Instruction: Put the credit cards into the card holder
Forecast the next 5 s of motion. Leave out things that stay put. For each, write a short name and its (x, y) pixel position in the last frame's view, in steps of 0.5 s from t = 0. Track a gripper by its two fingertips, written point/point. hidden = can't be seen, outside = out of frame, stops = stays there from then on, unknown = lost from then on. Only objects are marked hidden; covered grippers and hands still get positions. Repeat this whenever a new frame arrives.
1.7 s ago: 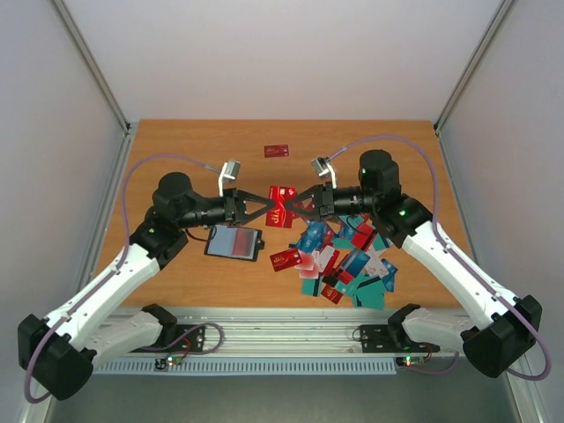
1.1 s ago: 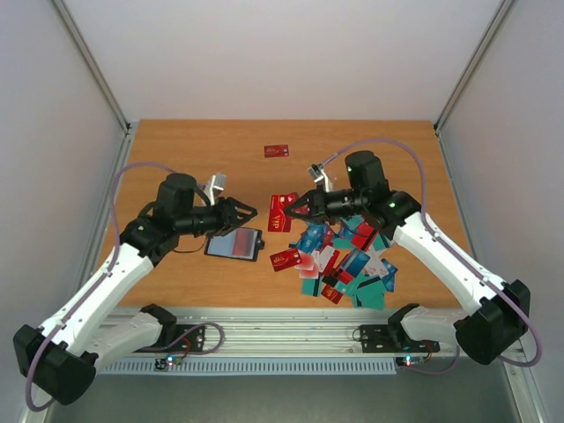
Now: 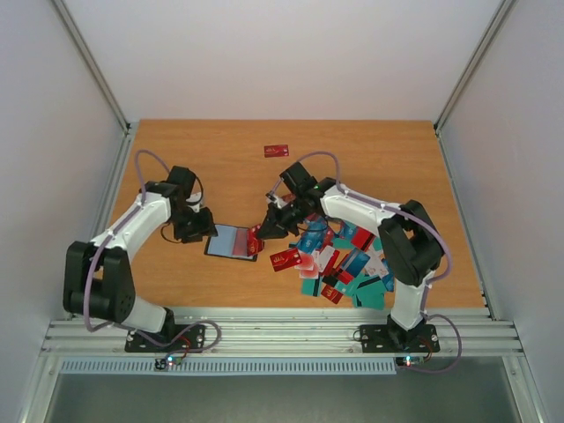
red VIP card: (256, 240) (250, 244) (244, 246) (242, 245) (242, 245) (240, 244) (239, 243) stops
black card holder with clear sleeves: (234, 242) (234, 242) (234, 242) (234, 242) (234, 242) (234, 242) (235, 242) (235, 242) (239, 241) (244, 238) (246, 240)
robot's left gripper: (201, 238)/(216, 234) (206, 239)/(219, 233) (207, 239)/(218, 235) (209, 239)/(216, 236) (209, 239)/(215, 237) (210, 240)/(215, 238) (210, 240)/(215, 238) (210, 240)/(215, 238) (213, 242)/(217, 239) (217, 244)/(221, 240) (218, 244)/(222, 240)
robot's right gripper: (257, 237)/(257, 238) (251, 244)/(251, 244) (243, 242)/(244, 242) (245, 244)/(245, 245) (245, 244)/(245, 244) (242, 242)/(242, 242) (242, 241)/(242, 241) stops

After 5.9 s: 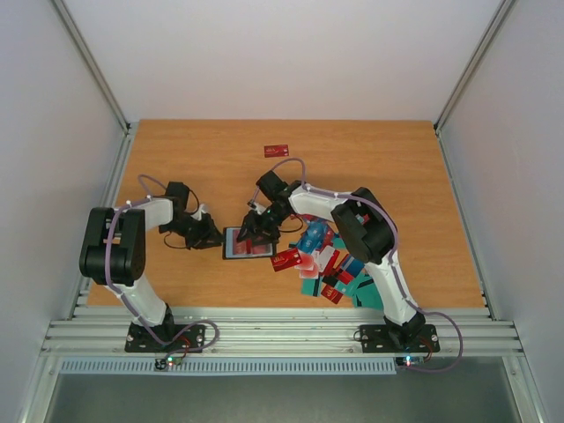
robot's left gripper: (221, 244)/(225, 241) (222, 244)/(226, 240) (223, 244)/(227, 240) (221, 243)/(226, 240) (215, 237)/(222, 233) (229, 241)/(235, 237) (230, 245)/(236, 241) stops
robot's right gripper: (238, 241)/(249, 246) (236, 244)/(250, 246) (234, 249)/(249, 250) (238, 250)/(258, 249) (244, 246)/(255, 245) (248, 240)/(252, 240) (251, 245)/(252, 245) stops

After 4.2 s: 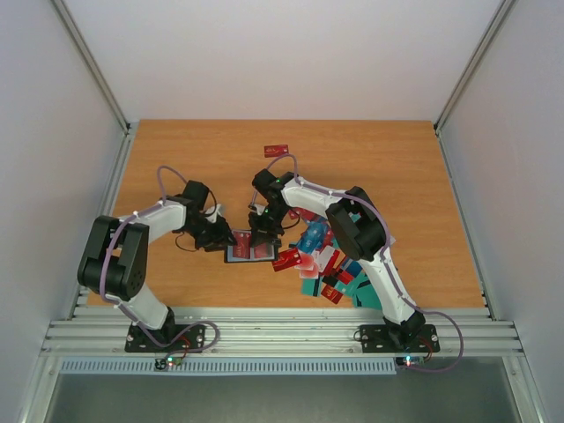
red VIP card: (241, 245) (241, 245) (242, 245) (242, 244) (231, 241) (223, 237) (230, 236) (235, 236) stops
black card holder with clear sleeves: (251, 246) (251, 246) (251, 246) (250, 246) (235, 243) (225, 238) stops
robot's left gripper: (227, 247)/(236, 243) (229, 247)/(238, 243) (234, 245)/(240, 242) (239, 241)/(239, 241) (228, 236)/(228, 236) (216, 231)/(217, 231) (222, 230)/(229, 231) (246, 230)/(265, 229) (255, 218)/(270, 217) (286, 228)/(297, 229) (302, 224)/(313, 224)
robot's right gripper: (251, 246)/(252, 246) (251, 246)/(252, 247) (251, 246)/(252, 247) (251, 246)/(251, 246) (259, 236)/(260, 236) (287, 238)/(288, 238) (297, 237)/(298, 238) (300, 237)/(301, 238) (306, 233)/(314, 236) (324, 240)/(337, 249) (315, 237)/(327, 246)

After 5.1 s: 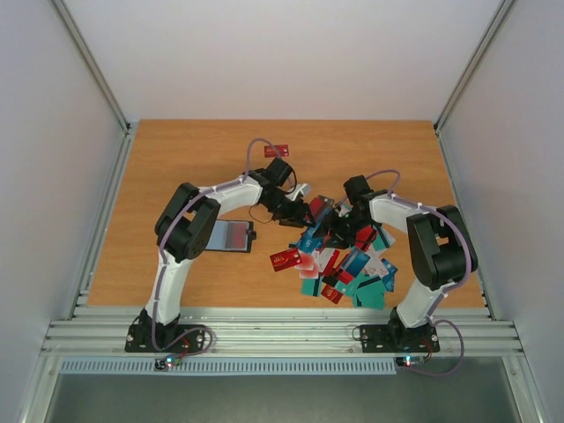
blue VIP card: (310, 238) (306, 241) (307, 243) (312, 249) stops
robot's left gripper: (304, 226)/(314, 226) (305, 231)/(315, 230) (308, 233)/(317, 232) (307, 242)/(318, 241) (305, 240)/(314, 240) (300, 250)/(309, 251) (300, 253)/(309, 254) stops
robot's right gripper: (314, 236)/(325, 245) (311, 238)/(320, 246) (312, 241)/(320, 248) (318, 245)/(327, 252) (320, 243)/(329, 250) (320, 243)/(329, 249) (318, 242)/(326, 248) (321, 246)/(324, 247) (324, 248)/(326, 249) (326, 252)/(330, 255) (327, 256)/(332, 259)

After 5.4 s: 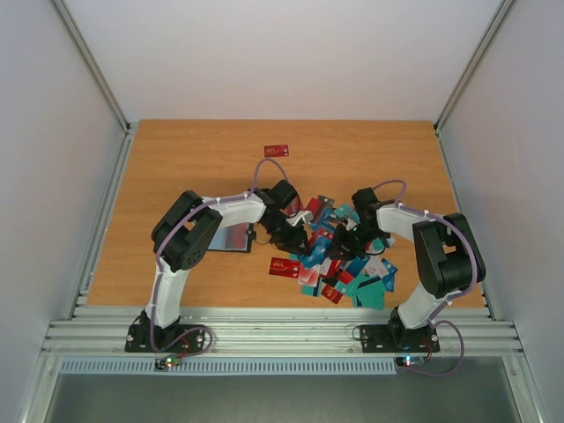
blue VIP card: (315, 252) (315, 252) (316, 251) (299, 231) (284, 223) (275, 217) (278, 202) (278, 188) (276, 185) (273, 191) (264, 217)
robot's left gripper: (302, 255)/(310, 255) (302, 255)/(310, 255) (297, 244)/(309, 246) (267, 204)/(277, 204) (261, 214)/(265, 213) (272, 211)/(273, 210) (276, 195)/(276, 194) (275, 183)/(275, 183) (271, 178)/(271, 178) (267, 186)/(270, 181) (210, 214)/(220, 209)
robot's right gripper: (325, 254)/(330, 258) (327, 256)/(328, 256) (327, 248)/(327, 248) (314, 227)/(314, 227) (295, 218)/(296, 218) (292, 212)/(292, 212) (288, 206)/(294, 212) (278, 191)/(279, 194) (277, 185)/(278, 188) (278, 189)/(278, 189) (264, 220)/(264, 221)

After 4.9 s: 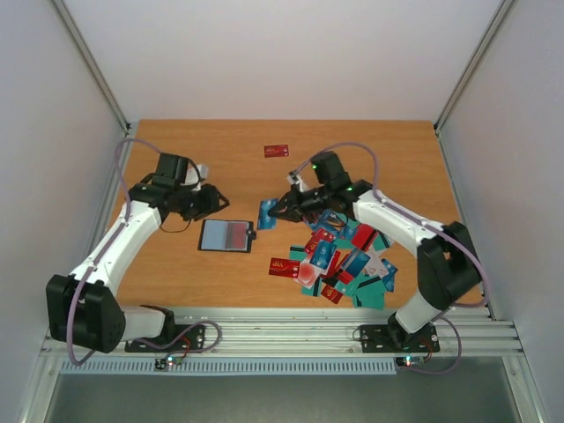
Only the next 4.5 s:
red VIP card: (236, 236) (236, 236) (237, 236) (237, 236) hidden hidden hidden (257, 248) stops
black card holder with clear sleeves: (226, 236) (226, 236) (226, 236) (230, 237) (239, 243) (245, 247) stops
blue VIP card: (267, 214) (249, 229) (240, 239) (242, 245) (250, 253) stops
robot's left gripper: (217, 207)/(228, 202) (194, 231)/(202, 227) (193, 239)/(201, 236) (200, 240)/(208, 236) (216, 246)/(224, 244) (216, 233)/(225, 231) (220, 237)/(227, 235) stops
robot's right gripper: (269, 214)/(269, 215) (244, 231)/(245, 232) (239, 241)/(239, 241) (239, 243)/(240, 243) (252, 255)/(253, 255) (256, 254)/(256, 254) (251, 247)/(251, 247) stops

